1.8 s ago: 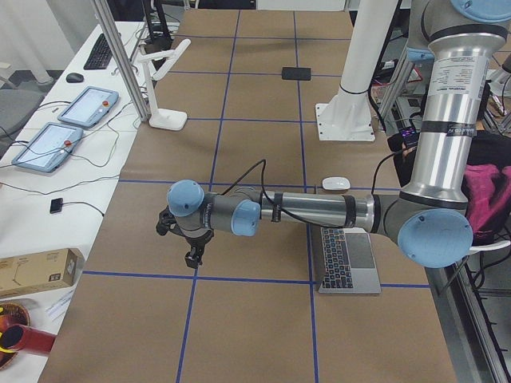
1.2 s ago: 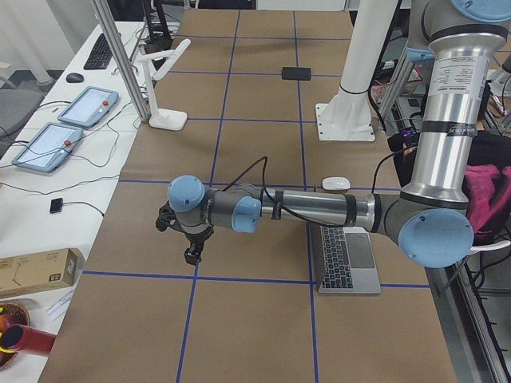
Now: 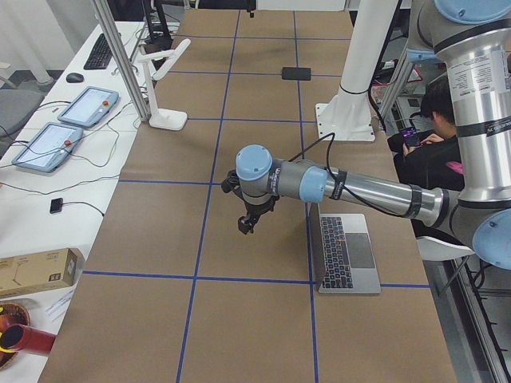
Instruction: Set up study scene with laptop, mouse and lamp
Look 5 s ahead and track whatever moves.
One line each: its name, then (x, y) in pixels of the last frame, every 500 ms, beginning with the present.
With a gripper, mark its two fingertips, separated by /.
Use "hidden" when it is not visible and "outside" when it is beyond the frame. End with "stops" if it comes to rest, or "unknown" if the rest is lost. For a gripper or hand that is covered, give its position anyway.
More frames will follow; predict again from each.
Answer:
robot's left gripper: (248, 231)/(266, 211) (279, 222)/(298, 203) (298, 222)/(316, 202) (305, 218)/(322, 198) (307, 215)/(326, 197) (307, 211)/(327, 197) (303, 213)/(323, 202) (301, 213)/(318, 205) (304, 209)/(313, 206) (305, 209)/(309, 208) (306, 210)/(307, 210)

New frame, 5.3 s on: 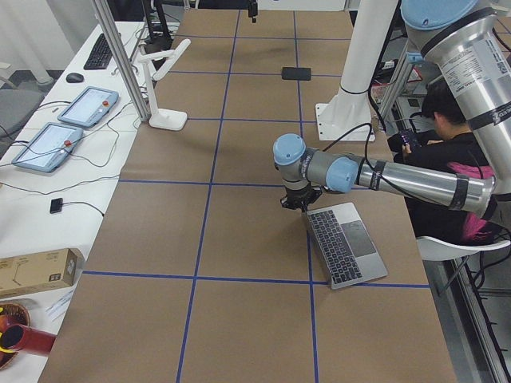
grey laptop: (342, 243) (332, 239) (315, 229) (285, 211) (261, 194) (251, 178) (242, 164) (238, 159) (235, 154) (232, 150) (227, 153)
robot's left gripper: (304, 210)/(305, 209) (298, 207)/(299, 206) (282, 193)/(283, 193) (259, 174)/(260, 173) (228, 152)/(229, 152) (212, 133)/(213, 133) (221, 119)/(222, 119) (226, 108)/(228, 108) (221, 104)/(222, 104) (216, 105)/(217, 105) (210, 110)/(211, 110)

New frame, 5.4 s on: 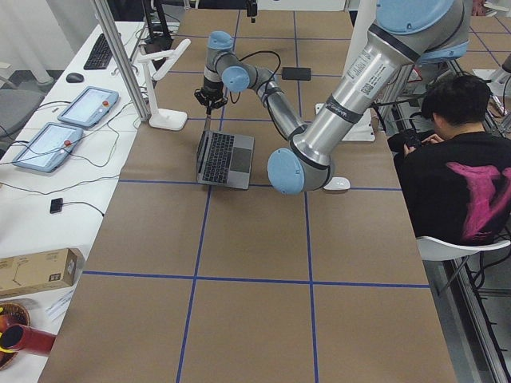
robot's left gripper: (209, 113)/(210, 113) (208, 115)/(210, 116) (204, 110)/(213, 112) (204, 111)/(223, 115) (229, 144)/(249, 137) (253, 167)/(262, 150) (280, 181)/(277, 162) (295, 186)/(291, 168) (312, 186)/(309, 169) (323, 178)/(321, 161) (322, 175)/(320, 157)
robot's right gripper: (254, 21)/(250, 15) (254, 21)/(250, 15) (253, 21)/(249, 15) (252, 23)/(248, 17) (262, 34)/(257, 30) (270, 43)/(267, 38) (278, 55)/(276, 48) (281, 55)/(278, 48) (283, 53)/(279, 48) (291, 56)/(287, 49) (296, 63)/(292, 56)

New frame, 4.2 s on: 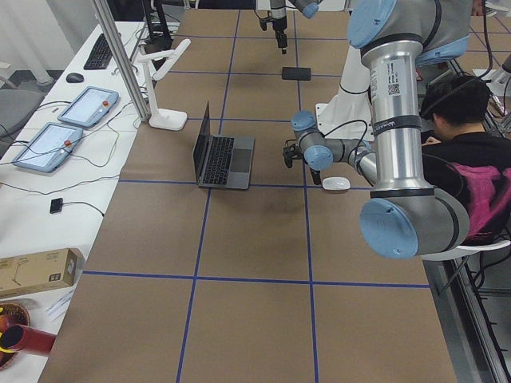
black mouse pad: (296, 73) (296, 73) (296, 73) (296, 73) (296, 73) (296, 73) (295, 73) (291, 72) (286, 70) (253, 63) (232, 59)
robot's left gripper: (318, 183)/(316, 166) (323, 176)/(321, 159) (322, 174)/(320, 157) (321, 173)/(320, 156) (321, 171)/(320, 154) (321, 171)/(320, 153) (321, 170)/(320, 153) (320, 170)/(319, 153) (320, 169)/(319, 152) (321, 169)/(318, 153) (325, 172)/(320, 156)
robot's right gripper: (285, 53)/(281, 47) (293, 58)/(289, 51) (297, 65)/(292, 59) (302, 69)/(296, 63) (303, 70)/(298, 64) (303, 70)/(300, 66) (302, 68)/(301, 67) (298, 65)/(298, 65) (285, 61)/(285, 61) (261, 54)/(261, 54) (238, 53)/(238, 53)

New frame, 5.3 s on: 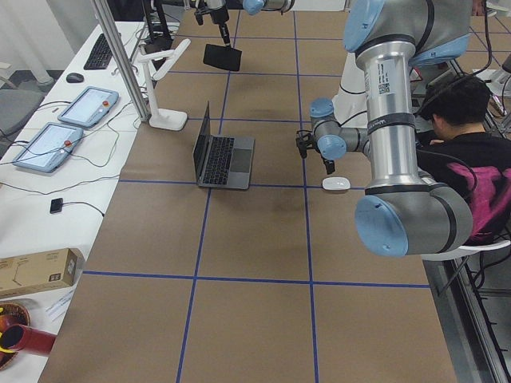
black mouse pad: (222, 57) (235, 81) (248, 105) (254, 115) stops
robot's left gripper: (329, 173)/(323, 158) (331, 174)/(326, 159) (332, 175)/(327, 161) (334, 186)/(331, 172) (335, 191)/(332, 176) (340, 185)/(336, 170) (341, 188)/(337, 173) (341, 189)/(338, 174) (341, 189)/(338, 174) (339, 186)/(336, 172) (338, 185)/(336, 174)
robot's right gripper: (231, 51)/(231, 50) (230, 44)/(230, 44) (231, 44)/(231, 40) (233, 45)/(230, 36) stops

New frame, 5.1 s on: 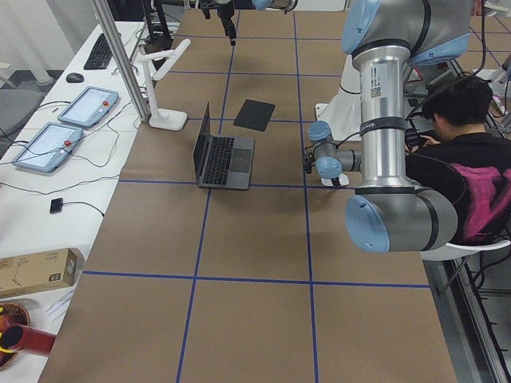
white computer mouse: (335, 180) (327, 171) (317, 161) (299, 140) (275, 119) (264, 114) (255, 111) (247, 110) (247, 116) (247, 116) hidden
robot's left gripper: (338, 185)/(336, 174) (337, 180)/(335, 169) (324, 169)/(322, 158) (304, 147)/(302, 135) (280, 127)/(279, 116) (263, 114)/(263, 104) (254, 112)/(254, 103) (250, 113)/(251, 104) (250, 114)/(251, 103) (251, 115)/(252, 101) (246, 125)/(249, 111)
robot's right gripper: (234, 45)/(229, 35) (234, 44)/(229, 35) (235, 43)/(230, 34) (237, 37)/(233, 28) (237, 34)/(233, 25) (237, 32)/(233, 23) (235, 29)/(233, 21) (235, 29)/(233, 20) (234, 28)/(232, 19) (229, 26)/(228, 17) (227, 25)/(227, 16)

